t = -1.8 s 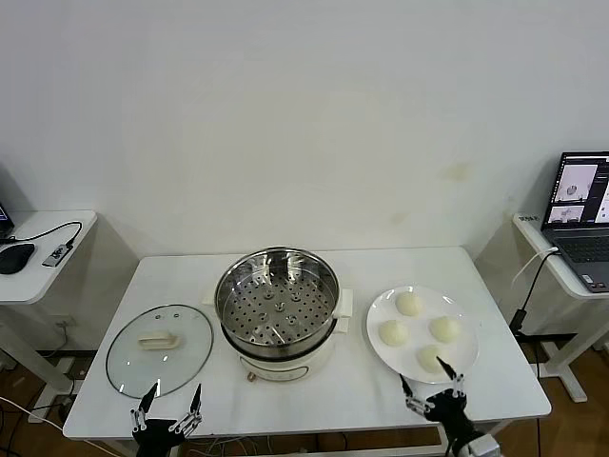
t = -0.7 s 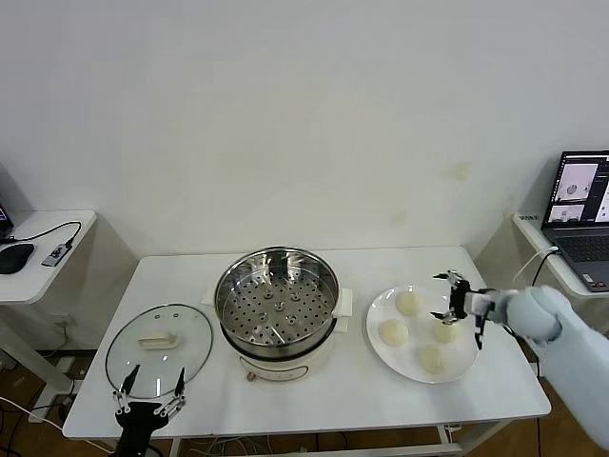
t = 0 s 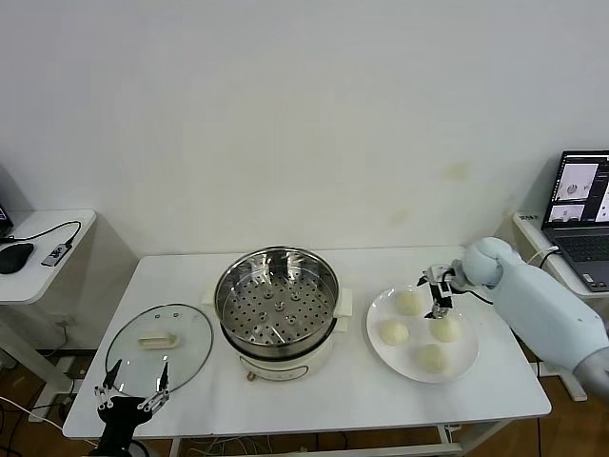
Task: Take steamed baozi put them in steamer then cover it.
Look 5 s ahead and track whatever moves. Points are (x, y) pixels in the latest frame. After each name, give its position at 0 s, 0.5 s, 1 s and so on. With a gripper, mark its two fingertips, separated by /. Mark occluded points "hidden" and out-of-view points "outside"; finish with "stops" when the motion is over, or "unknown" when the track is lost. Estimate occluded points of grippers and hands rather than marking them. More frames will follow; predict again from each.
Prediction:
white baozi: (409, 304) (409, 304) (409, 304) (409, 300) (395, 262) (348, 259) (294, 265) (272, 270) (273, 273) (273, 277) (273, 278)
robot's left gripper: (122, 358)/(168, 361) (117, 355)/(164, 358) (118, 355)/(164, 359) (123, 355)/(168, 359) (128, 360)/(173, 363) (126, 362)/(170, 365) (119, 362)/(164, 363) (118, 359)/(163, 359) (118, 357)/(162, 358) (115, 354)/(161, 355) (110, 346)/(156, 347)
robot's right gripper: (416, 288)/(422, 318) (410, 290)/(417, 319) (410, 295)/(414, 316) (410, 283)/(414, 302) (384, 236)/(390, 258) (311, 228)/(323, 249) (264, 258)/(283, 273) (263, 270)/(283, 279) (258, 268)/(289, 280) (280, 250)/(310, 271) (369, 250)/(389, 282)

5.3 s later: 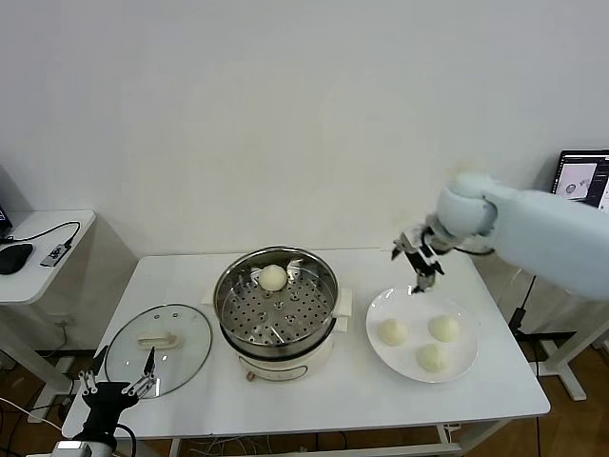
white baozi: (393, 332) (393, 332) (393, 332) (393, 332) (393, 324) (398, 288) (344, 288) (290, 288) (247, 290) (246, 295) (245, 300)
robot's right gripper: (401, 272)/(416, 305) (401, 303)/(412, 336) (391, 316)/(401, 348) (392, 321)/(399, 347) (395, 315)/(400, 336) (393, 268)/(397, 290) (339, 244)/(341, 268) (271, 265)/(272, 288) (245, 285)/(244, 309) (249, 281)/(248, 314) (296, 258)/(304, 292)

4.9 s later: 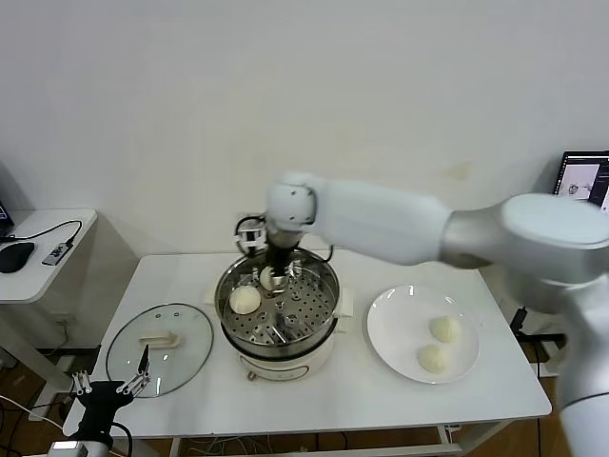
white baozi: (433, 358) (433, 358) (433, 358) (433, 358) (433, 358) (433, 354) (428, 331) (389, 276) (327, 262) (271, 294) (267, 317)
robot's right gripper: (280, 261)/(286, 295) (372, 267)/(384, 302) (424, 301)/(437, 337) (434, 331)/(446, 366) (429, 342)/(439, 375) (429, 345)/(435, 369) (423, 315)/(428, 339) (382, 251)/(387, 275) (298, 253)/(311, 277) (258, 293)/(279, 312) (252, 317)/(277, 330)

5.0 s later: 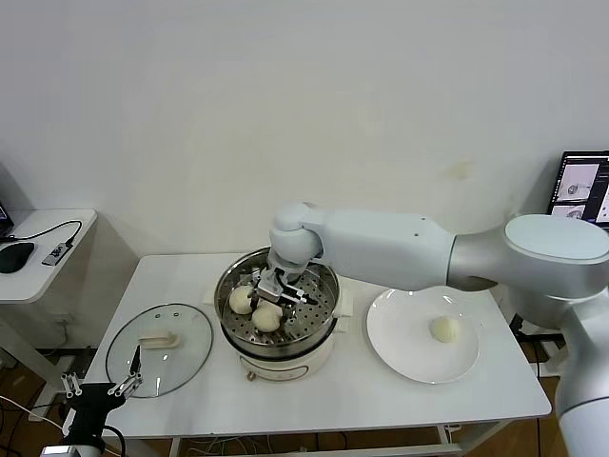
white baozi: (444, 328) (444, 328) (444, 328) (444, 328) (444, 328) (444, 328) (444, 328) (443, 327) (443, 306) (390, 256) (321, 263)
robot's left gripper: (92, 344)/(141, 344) (91, 344)/(140, 344) (86, 340)/(136, 341) (96, 336)/(144, 338) (100, 336)/(148, 339) (100, 337)/(147, 340) (99, 339)/(146, 341) (98, 339)/(146, 341) (100, 336)/(147, 339) (102, 333)/(150, 336) (104, 333)/(151, 335)
robot's right gripper: (252, 317)/(277, 330) (250, 321)/(285, 335) (274, 282)/(305, 306) (371, 260)/(387, 293) (432, 285)/(441, 318) (446, 303)/(452, 335) (446, 312)/(451, 342) (444, 316)/(448, 340) (441, 294)/(445, 315) (386, 245)/(388, 269) (315, 253)/(315, 278)

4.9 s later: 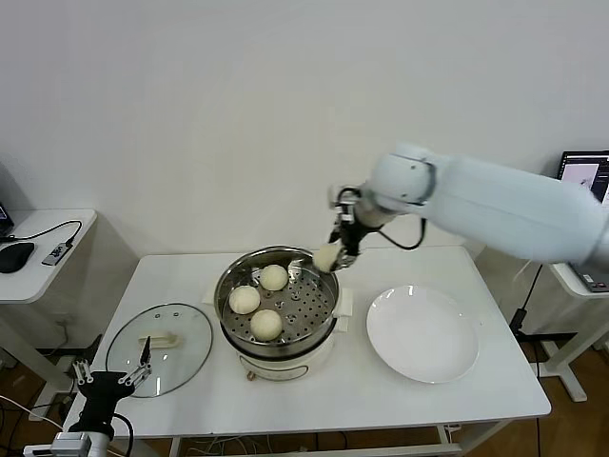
white baozi: (327, 257) (295, 285) (298, 297) stops
robot's left gripper: (104, 333)/(151, 336) (101, 332)/(149, 334) (100, 332)/(149, 334) (100, 330)/(148, 332) (100, 334)/(147, 334) (99, 338)/(146, 339) (86, 338)/(124, 356) (114, 330)/(129, 354) (142, 319)/(149, 343) (153, 311)/(158, 335) (153, 305)/(158, 328)
robot's right gripper: (326, 248)/(327, 273) (297, 275)/(298, 300) (299, 286)/(300, 312) (301, 267)/(302, 302) (304, 248)/(293, 284) (346, 237)/(319, 267) (452, 284)/(415, 295) (508, 337)/(466, 339) (525, 357)/(482, 356) (530, 365)/(486, 364) (529, 367)/(485, 367)

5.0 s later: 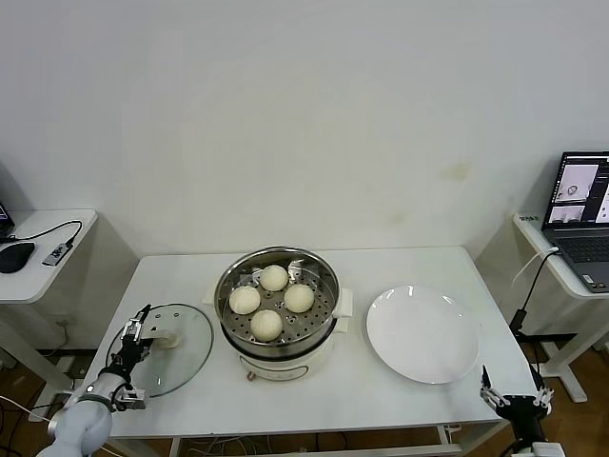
glass lid with cream handle: (159, 350) (159, 350) (153, 350) (125, 322) (129, 299) (201, 295) (251, 293) (273, 295) stops
robot's left gripper: (153, 305)/(158, 328) (156, 313)/(159, 324) (156, 318)/(157, 320) (126, 295)/(127, 297) (122, 256)/(123, 258) (198, 253)/(199, 255) (249, 251)/(250, 254) (274, 253)/(274, 256) (277, 256)/(278, 258) (278, 258)/(278, 262) (269, 250)/(275, 271)
robot's right gripper: (529, 367)/(485, 367) (524, 369)/(480, 369) (513, 367)/(471, 369) (497, 362)/(456, 368) (485, 359)/(445, 366) (474, 362)/(435, 370) (466, 368)/(427, 376) (464, 370)/(426, 379) (461, 371)/(424, 381) stops

